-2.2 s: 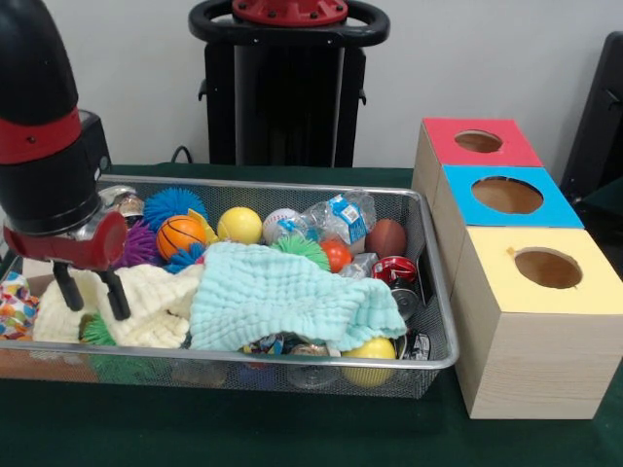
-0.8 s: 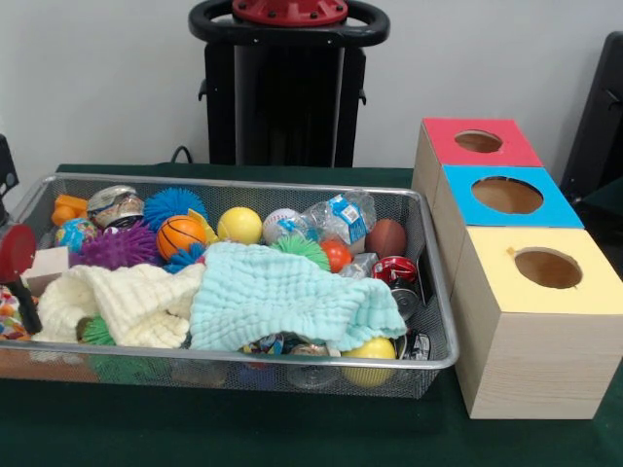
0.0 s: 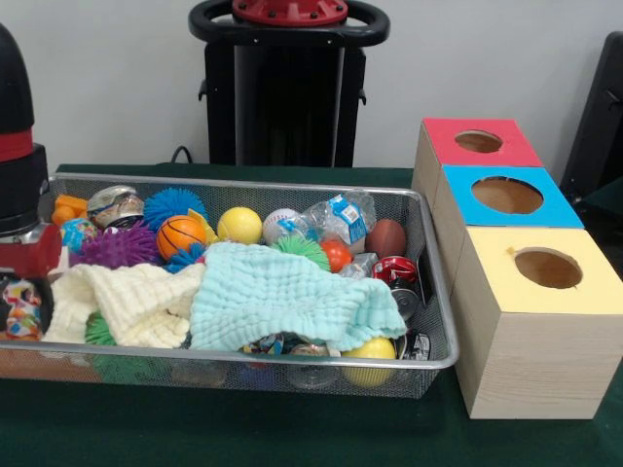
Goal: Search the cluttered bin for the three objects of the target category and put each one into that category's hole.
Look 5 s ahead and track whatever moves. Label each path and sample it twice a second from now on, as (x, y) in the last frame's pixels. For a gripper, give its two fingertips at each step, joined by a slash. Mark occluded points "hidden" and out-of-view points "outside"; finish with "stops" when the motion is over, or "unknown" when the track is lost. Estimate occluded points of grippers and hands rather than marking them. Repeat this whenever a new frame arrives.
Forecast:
cream cloth: (124, 306) (136, 305) (139, 301) (125, 299) (125, 299) (135, 293) (172, 270) (210, 250) (216, 265) (222, 271) (229, 244)
colorful polka-dot cloth: (19, 312) (47, 311) (45, 308) (27, 312) (27, 312) (41, 297) (98, 259) (139, 239) (141, 258) (154, 263) (175, 224)
gripper: (38, 336)/outside (75, 324)/(37, 325) (82, 315)/(46, 316) (52, 313)/(51, 313) (51, 313)/(51, 313) (58, 303)/(58, 303) (123, 253)/(123, 253) (163, 228)/(163, 228) (160, 254)/(160, 254) (172, 267)/(172, 267) (204, 218)/(204, 218)

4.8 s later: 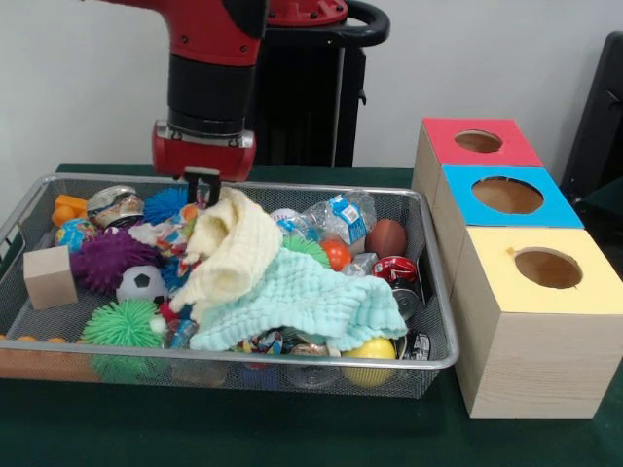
cream cloth: (232, 249) (224, 233) (217, 224) (217, 226) (217, 234) (209, 247) (190, 263) (163, 264) (147, 266) (139, 270) (128, 275)
colorful polka-dot cloth: (173, 233) (179, 203) (171, 187) (171, 189) (174, 203) (158, 224) (105, 263) (68, 277) (41, 280) (27, 285) (19, 289)
wooden cube: (50, 277) (50, 277) (50, 277) (50, 277) (50, 277) (46, 279) (37, 283) (36, 283) (35, 284) hidden hidden
small soccer ball: (141, 288) (141, 288) (141, 288) (141, 288) (141, 288) (132, 294) (108, 306) (86, 317) (75, 320) (69, 321) (64, 321)
purple spiky ball: (117, 257) (117, 257) (117, 257) (117, 257) (117, 257) (107, 259) (93, 267) hidden hidden hidden hidden
small orange basketball: hidden (181, 238) (181, 238) (181, 239) (180, 243) (169, 251) hidden hidden hidden hidden hidden
gripper: (193, 235)/(193, 235) (206, 200)/(206, 200) (188, 187)/(188, 187) (188, 186)/(188, 186) (192, 207)/(192, 207) (178, 230)/(178, 230) (129, 265)/(129, 265) (89, 286)/(89, 286) (68, 287)/(68, 287) (57, 293)/(57, 293) (31, 299)/(31, 299)

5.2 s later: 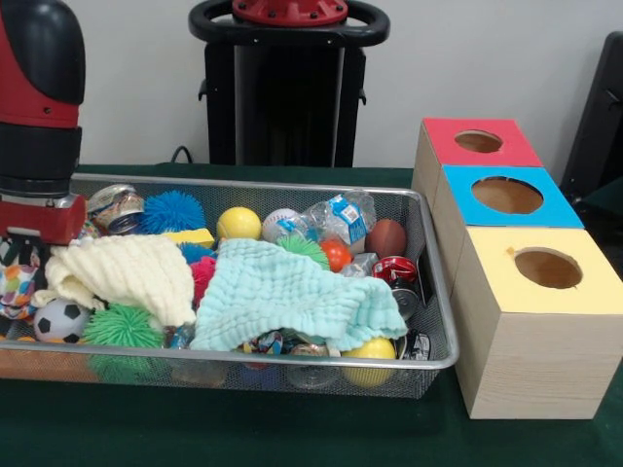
cream cloth: (123, 277) (127, 277) (133, 276) (138, 274) (142, 269) (139, 271) (139, 271) (142, 268) (156, 255) (164, 250) (163, 253)
colorful polka-dot cloth: (16, 291) (19, 290) (22, 287) (25, 284) (39, 270) (38, 269) (38, 269) (40, 264) (50, 256) (54, 259) (55, 259)
small soccer ball: (61, 321) (64, 322) (68, 322) (71, 321) (75, 319) stops
gripper: (30, 299)/(30, 299) (35, 298)/(35, 298) (50, 297)/(12, 293) (52, 296)/(13, 292) (69, 280)/(28, 276) (108, 247)/(66, 244) (110, 249)/(68, 246) (119, 247)/(80, 244) (161, 223)/(124, 221) (175, 212)/(139, 209) (164, 216)/(129, 213)

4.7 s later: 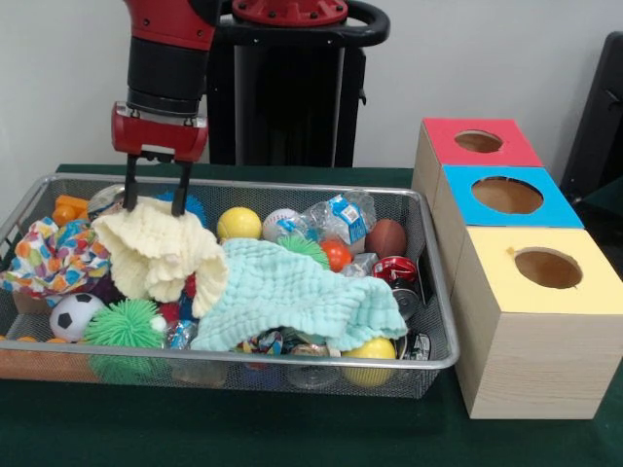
cream cloth: (163, 251) (164, 254) (171, 251) (169, 251) (160, 248) (166, 238) (196, 226) (218, 197) (229, 161) (207, 151) (161, 185)
gripper: (167, 213)/(131, 210) (164, 221)/(129, 218) (150, 223)/(150, 223) (147, 222)/(147, 222) (121, 210)/(121, 210) (142, 172)/(142, 172) (177, 159)/(177, 159) (213, 118)/(213, 118) (211, 71)/(211, 71) (195, 56)/(195, 56) (120, 102)/(120, 102)

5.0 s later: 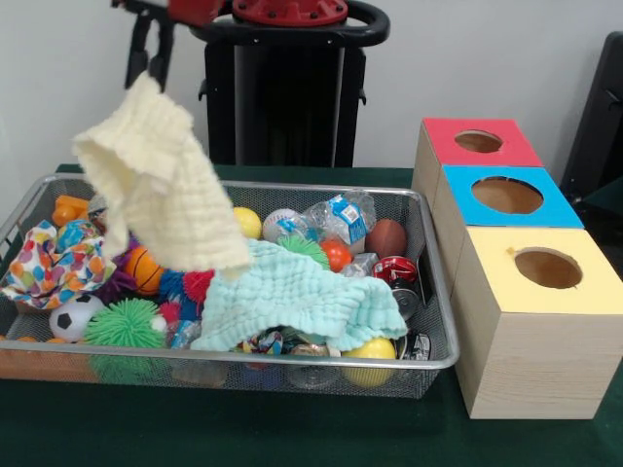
cream cloth: (161, 185) (80, 246) (90, 270) (97, 283) (98, 291) (108, 295) (108, 297) (100, 295) (96, 291) stops
colorful polka-dot cloth: (56, 267) (55, 269) hidden (49, 253) (49, 248) (53, 247) (54, 246) (50, 245) stops
small soccer ball: (77, 317) (75, 319) (72, 319) hidden (67, 320) (64, 321) (62, 321) (62, 322) hidden hidden hidden
gripper: (133, 94)/(133, 94) (40, 160)/(40, 160) (56, 201)/(56, 201) (96, 227)/(96, 227) (104, 265)/(104, 265) (126, 288)/(126, 288) (155, 297)/(118, 295) (151, 295)/(114, 293) (138, 244)/(98, 241) (119, 173)/(75, 167) (155, 161)/(113, 156)

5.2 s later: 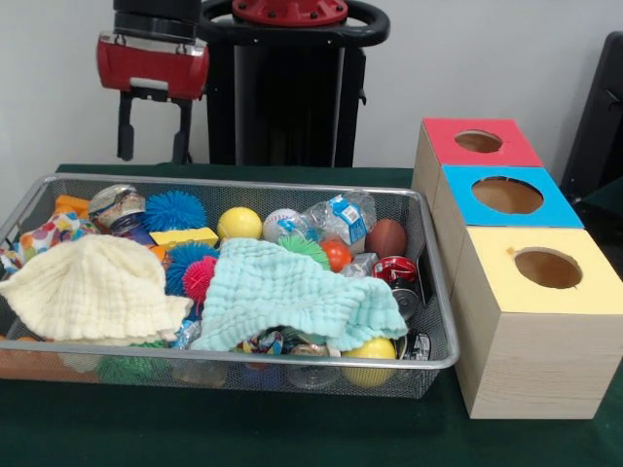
gripper: (167, 163)/(126, 159) (185, 178)/(147, 174) (190, 197)/(154, 194) (198, 212)/(164, 210) (211, 228)/(178, 227) (196, 231)/(164, 232) (142, 224)/(109, 225) (166, 211)/(132, 212) (221, 205)/(187, 207) (210, 179)/(177, 181) (211, 170)/(179, 172)

